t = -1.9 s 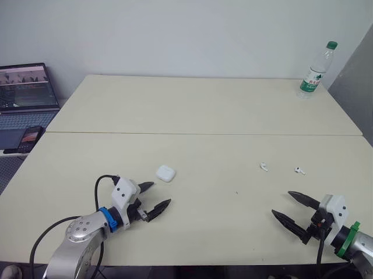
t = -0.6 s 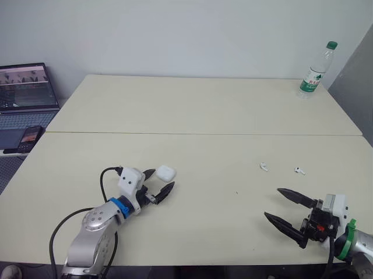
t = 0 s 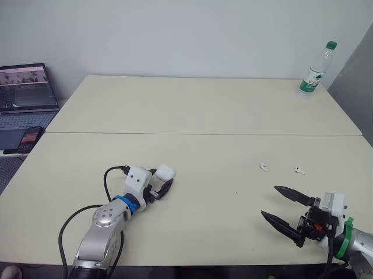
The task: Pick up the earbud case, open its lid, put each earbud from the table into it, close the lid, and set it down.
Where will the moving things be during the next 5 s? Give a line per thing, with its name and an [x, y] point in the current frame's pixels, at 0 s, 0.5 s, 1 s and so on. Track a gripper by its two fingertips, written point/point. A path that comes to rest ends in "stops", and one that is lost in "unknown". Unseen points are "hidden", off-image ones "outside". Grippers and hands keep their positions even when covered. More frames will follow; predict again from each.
white earbud case: [165, 173] [172, 173] [209, 156] [213, 156] [214, 157] [218, 155] [222, 171] [219, 182] [216, 184] [214, 178] [213, 177]
left gripper: [157, 170]/[173, 178] [165, 170]/[180, 179] [202, 153]/[216, 165] [206, 152]/[220, 166] [208, 153]/[221, 167] [206, 159]/[218, 175] [206, 162]/[211, 177] [210, 172]/[214, 192] [212, 179]/[216, 191] [211, 175]/[215, 184] [210, 175]/[214, 183]
right gripper: [274, 187]/[261, 211] [274, 175]/[259, 193] [232, 163]/[219, 165] [219, 158]/[211, 157] [215, 159]/[212, 156] [220, 158]/[218, 155] [226, 169]/[223, 173] [224, 175]/[221, 185] [221, 176]/[218, 187] [224, 164]/[220, 185] [222, 156]/[215, 178]

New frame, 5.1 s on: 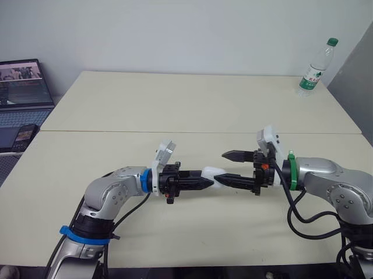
white earbud case: [213, 177] [213, 176] [202, 170] [197, 167] [198, 168] [200, 170] [200, 174] [200, 175] [207, 168] [208, 155] [208, 140]
left gripper: [210, 175]/[214, 183] [209, 176]/[213, 184] [199, 171]/[204, 177] [195, 169]/[199, 176] [196, 169]/[201, 176] [198, 171]/[203, 177] [198, 175]/[203, 182] [198, 176]/[203, 183] [205, 169]/[210, 176] [207, 156]/[212, 162] [208, 142]/[213, 146]
right gripper: [221, 155]/[213, 177] [234, 135]/[221, 151] [254, 145]/[241, 159] [275, 152]/[258, 162] [276, 157]/[259, 167] [275, 160]/[255, 168] [272, 162]/[251, 168] [265, 164]/[257, 166] [246, 139]/[242, 141] [230, 125]/[225, 128] [215, 116]/[209, 119]

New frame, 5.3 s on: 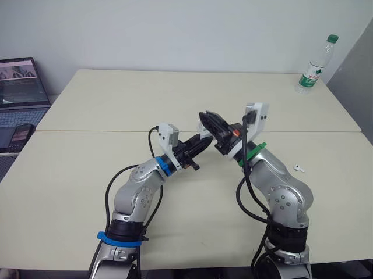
white earbud case: [208, 131] [208, 132] [207, 133] [207, 132] [207, 132] [207, 132] [207, 132] [207, 132] [207, 129] [207, 126] [208, 143]
white earbud: hidden hidden hidden hidden hidden hidden hidden hidden hidden [203, 126] [205, 143]
left gripper: [208, 133]/[213, 137] [208, 134]/[213, 138] [207, 134]/[212, 139] [207, 134]/[212, 139] [206, 134]/[212, 138] [206, 134]/[212, 138] [206, 134]/[212, 138] [206, 134]/[212, 138] [207, 131]/[212, 135] [207, 128]/[212, 133] [207, 145]/[212, 151]
right gripper: [206, 111]/[199, 113] [207, 121]/[201, 123] [207, 125]/[201, 127] [207, 125]/[201, 127] [207, 124]/[201, 126] [210, 125]/[199, 126] [213, 126]/[198, 125] [217, 126]/[196, 125] [244, 122]/[225, 125] [272, 118]/[254, 124] [319, 165]/[303, 177]

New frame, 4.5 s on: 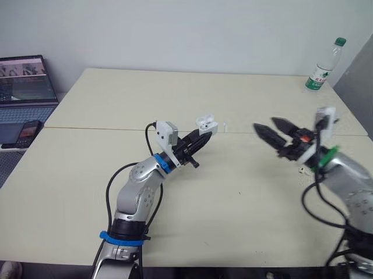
white earbud case: [207, 126] [208, 143] [207, 147] [207, 150] [207, 149] [207, 149] [206, 151] stops
white earbud: [203, 126] [205, 143] [204, 147] [203, 149] [203, 149] [203, 149] [203, 151] stops
white earbud: [304, 171] [301, 170] hidden hidden [307, 173] [309, 174] [308, 174] [310, 175] stops
left gripper: [207, 128]/[212, 133] [207, 145]/[212, 151] [206, 149]/[211, 155] [205, 151]/[211, 157] [205, 151]/[210, 156] [205, 151]/[210, 157] [205, 152]/[210, 159] stops
right gripper: [272, 118]/[254, 124] [319, 165]/[303, 177] [313, 162]/[300, 176] [307, 163]/[299, 174] [304, 167]/[299, 172] [308, 168]/[304, 172] [312, 169]/[308, 174] [315, 164]/[301, 173] [310, 164]/[299, 170] [305, 163]/[298, 167] [313, 169]/[307, 174]

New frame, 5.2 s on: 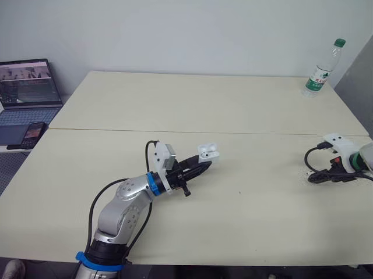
white earbud: [311, 175] hidden [311, 176] [311, 176] [311, 176] [312, 176] [311, 176] [309, 177] [296, 189] [284, 200] [297, 206]
right gripper: [315, 175]/[308, 180] [314, 170]/[305, 176] [325, 165]/[307, 175] [329, 165]/[311, 175] [325, 165]/[307, 176] [319, 167]/[303, 176] [312, 171]/[307, 175] [308, 173]/[304, 176] [293, 184]/[292, 190] [279, 196]/[279, 203] [291, 203]/[293, 211]

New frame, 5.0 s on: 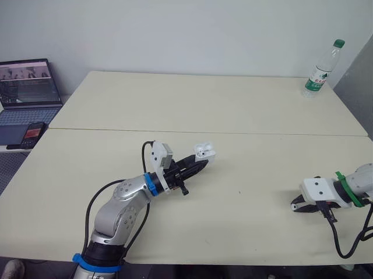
white earbud case: [205, 153] [205, 153] [206, 154] [207, 155] [207, 155] [207, 155] [206, 156] [206, 156] [206, 149] [202, 142] [202, 141]
white earbud: [201, 153] [202, 153] [203, 154] [203, 155] [203, 155] [203, 155] [203, 156] [203, 156] [203, 148] [198, 141] [198, 141]
white earbud: [297, 206] [298, 208] [298, 208] [298, 208] [298, 209] [298, 210] [298, 208] hidden [211, 115] [212, 130] [209, 134]
left gripper: [203, 155]/[209, 160] [204, 155]/[209, 160] [205, 156]/[210, 162] [206, 156]/[211, 163] [206, 156]/[211, 163] [205, 156]/[210, 163] [205, 157]/[210, 163] [205, 157]/[210, 163] [205, 149]/[210, 155] [201, 143]/[206, 149] [201, 143]/[207, 148]
right gripper: [291, 203]/[293, 211] [302, 192]/[309, 221] [299, 199]/[302, 216] [297, 204]/[297, 211] [297, 205]/[296, 212] [296, 207]/[296, 215] [296, 205]/[295, 211] [270, 182]/[269, 189] [209, 111]/[204, 116] [211, 126]/[205, 131] [209, 129]/[204, 134]

